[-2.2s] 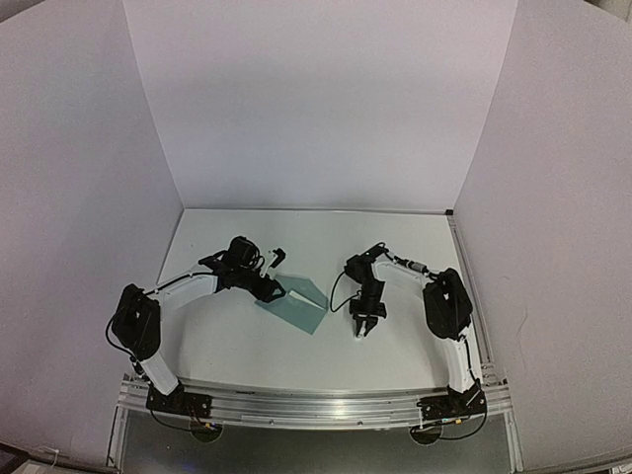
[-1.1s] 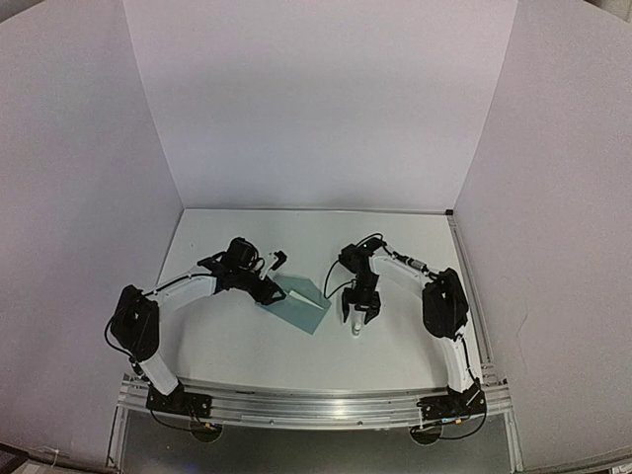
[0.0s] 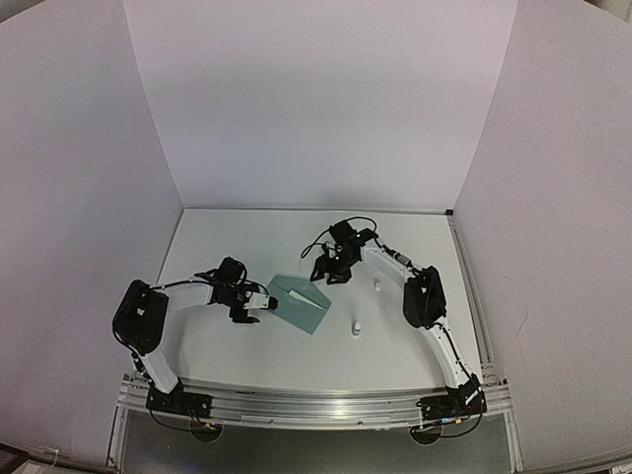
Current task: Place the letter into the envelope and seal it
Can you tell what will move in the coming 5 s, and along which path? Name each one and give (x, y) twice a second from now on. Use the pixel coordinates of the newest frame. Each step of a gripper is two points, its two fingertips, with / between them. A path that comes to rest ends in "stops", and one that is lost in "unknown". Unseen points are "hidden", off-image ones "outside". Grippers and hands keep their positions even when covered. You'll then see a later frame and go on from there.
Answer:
left gripper: (260, 321)/(265, 299) (264, 319)/(267, 304) (269, 318)/(271, 311) stops
right gripper: (310, 280)/(328, 283) (303, 279)/(316, 285) (301, 281)/(311, 287) (300, 281)/(309, 287) (305, 274)/(318, 279) (302, 277)/(315, 281) (299, 278)/(310, 282) (299, 278)/(307, 284) (298, 279)/(305, 284) (294, 280)/(302, 283) (301, 284)/(303, 286)

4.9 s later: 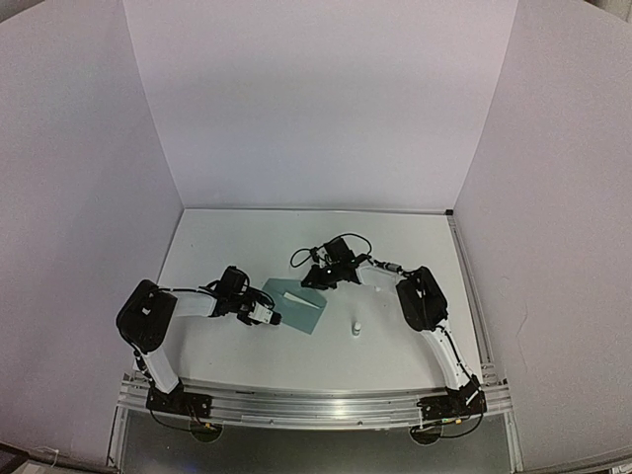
teal envelope: (291, 303) (291, 303) (289, 308) (292, 312) (293, 312) (291, 315) stops
left gripper: (269, 314)/(271, 309) (269, 314)/(271, 309) (269, 314)/(271, 309) (269, 313)/(271, 309) (272, 311)/(273, 306) (275, 320)/(277, 309) (277, 329)/(281, 311) (281, 335)/(288, 315) (280, 331)/(291, 314) (281, 317)/(288, 308) (281, 320)/(289, 311)
right gripper: (301, 284)/(303, 286) (303, 283)/(304, 285) (290, 294)/(293, 297) (292, 307)/(294, 309) (290, 311)/(292, 313) stops

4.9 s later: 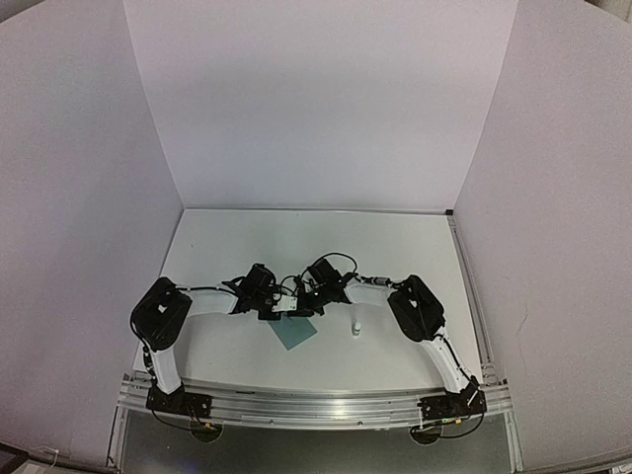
left gripper: (281, 318)/(289, 309) (279, 325)/(288, 315) (279, 325)/(288, 315) (282, 322)/(289, 313) (282, 325)/(290, 316) (280, 327)/(288, 317) (277, 328)/(286, 318) (278, 327)/(286, 316) (271, 303)/(276, 294) (269, 288)/(270, 282) (270, 296)/(271, 291)
right gripper: (287, 314)/(292, 316) (289, 314)/(293, 316) (290, 313)/(294, 315) (290, 312)/(294, 314) (291, 310)/(295, 313) (292, 309)/(296, 312) (292, 308)/(295, 311) (293, 308)/(296, 310) (310, 317)/(314, 318) (319, 334)/(323, 333) (325, 332)/(328, 332)

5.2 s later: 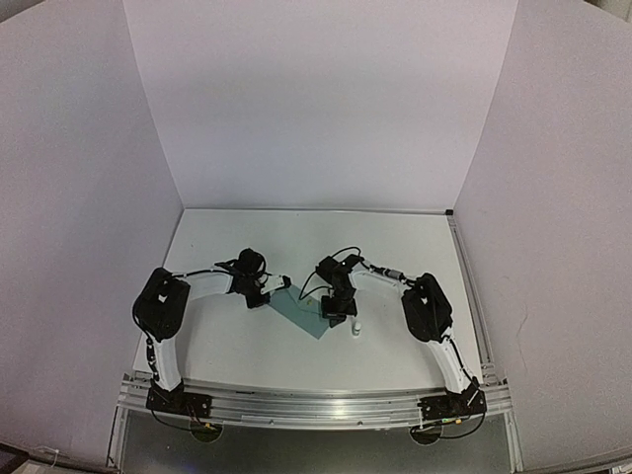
glue stick: (357, 329) (357, 329) (357, 329) (357, 329) (357, 329) (357, 329) (357, 329) (346, 321) (328, 307) (309, 293) (291, 280)
left gripper: (270, 301)/(271, 296) (268, 308)/(269, 302) (268, 308)/(269, 302) (269, 305)/(269, 300) (275, 294)/(274, 291) (274, 299)/(273, 296) (274, 305)/(273, 302) (275, 307)/(273, 295) (278, 308)/(274, 280) (279, 306)/(276, 274) (280, 303)/(279, 269)
right gripper: (330, 326)/(333, 326) (327, 309)/(331, 308) (326, 304)/(330, 303) (325, 301)/(329, 300) (338, 292)/(367, 293) (342, 308)/(366, 308) (346, 326)/(363, 325) (340, 323)/(351, 323) (325, 308)/(333, 310) (304, 293)/(309, 296) (285, 279)/(287, 284)

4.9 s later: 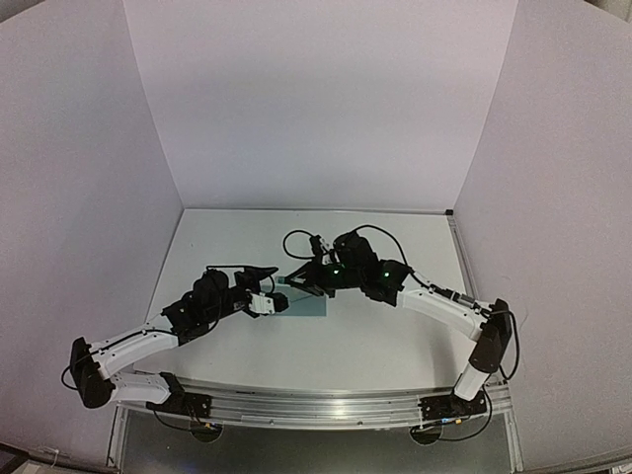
glue stick: (290, 279) (297, 282) (299, 284) (298, 285) (298, 285) (298, 288) (299, 294) (302, 306) (305, 308) (309, 294) (300, 285)
left gripper: (279, 303)/(278, 269) (281, 299)/(282, 270) (284, 295)/(286, 274) (285, 292)/(287, 278) (285, 291)/(287, 280) (285, 293)/(286, 284) (285, 299)/(286, 290) (289, 312)/(288, 302) (290, 316)/(289, 304) (276, 311)/(276, 276) (283, 302)/(284, 279)
right gripper: (284, 278)/(286, 283) (291, 280)/(293, 285) (294, 283)/(295, 287) (294, 283)/(295, 288) (292, 283)/(294, 288) (293, 286)/(294, 292) (294, 291)/(294, 298) (298, 301)/(300, 309) (302, 302)/(304, 311) (307, 290)/(306, 297) (294, 282)/(295, 288)

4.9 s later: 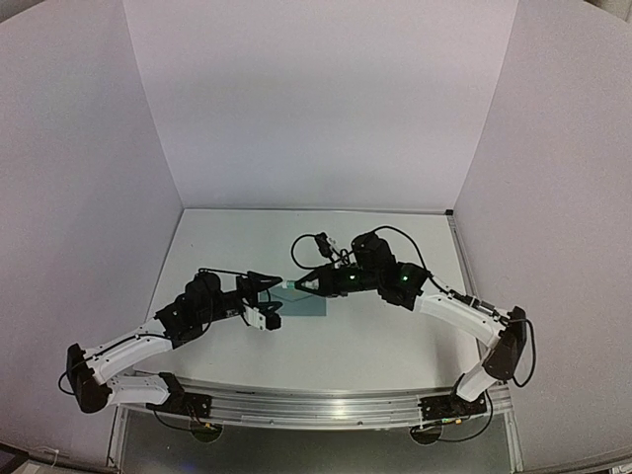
glue stick: (300, 284) (295, 285) (294, 285) (296, 285) (297, 284) (297, 283) (297, 289) (299, 306) (301, 312) (301, 300) (296, 293)
left gripper: (282, 304)/(283, 279) (286, 290)/(284, 277) (280, 290)/(283, 276) (282, 290)/(283, 277) (284, 289)/(283, 278) (284, 288)/(283, 278) (283, 295)/(283, 285) (285, 312)/(284, 302) (286, 317)/(286, 307) (279, 316)/(279, 288) (282, 310)/(283, 279)
right gripper: (295, 282)/(295, 288) (289, 282)/(290, 288) (289, 282)/(289, 288) (290, 282)/(291, 288) (290, 281)/(291, 287) (290, 281)/(291, 286) (292, 286)/(292, 292) (294, 300)/(294, 309) (298, 306)/(298, 316) (300, 296)/(298, 304) (293, 290)/(291, 295)

